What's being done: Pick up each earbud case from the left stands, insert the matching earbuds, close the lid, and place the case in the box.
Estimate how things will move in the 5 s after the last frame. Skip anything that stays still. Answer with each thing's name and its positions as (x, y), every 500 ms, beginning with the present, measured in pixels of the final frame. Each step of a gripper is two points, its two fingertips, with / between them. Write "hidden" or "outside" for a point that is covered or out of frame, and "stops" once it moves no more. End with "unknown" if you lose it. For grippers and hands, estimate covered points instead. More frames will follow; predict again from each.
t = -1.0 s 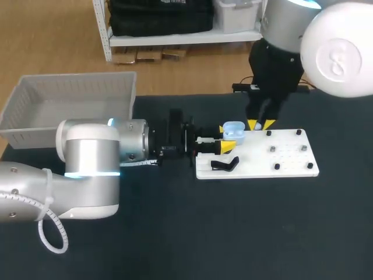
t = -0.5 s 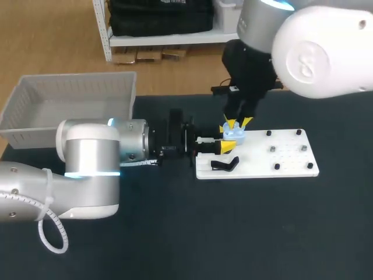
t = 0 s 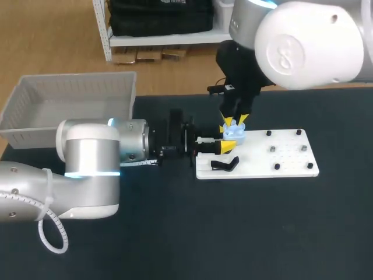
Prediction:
light blue earbud: (233, 124) (231, 125) (233, 127) (234, 128) (233, 129) (233, 130) (232, 131) (232, 131) stops
robot's right gripper: (230, 125)/(237, 124) (228, 126)/(235, 125) (230, 129)/(236, 127) (231, 131)/(237, 129) (230, 131)/(236, 129) (230, 132)/(236, 130) (229, 132)/(235, 131) (229, 132)/(235, 130) (228, 134)/(234, 132) (225, 133)/(235, 129) (224, 122)/(242, 118)

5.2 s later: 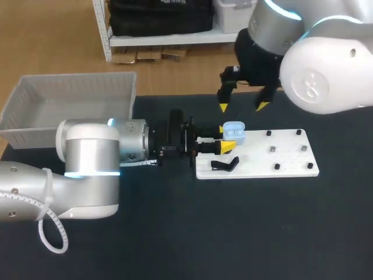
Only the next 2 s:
light blue earbud case: (234, 134) (234, 136) (234, 137) (194, 115) (154, 92)
robot's left gripper: (234, 135)/(235, 143) (234, 135)/(235, 143) (234, 136)/(235, 143) (228, 131)/(229, 138) (168, 94)/(171, 101)
robot's right gripper: (226, 111)/(255, 109) (232, 118)/(268, 117) (241, 127)/(278, 126) (251, 105)/(289, 107) (256, 108)/(293, 110)

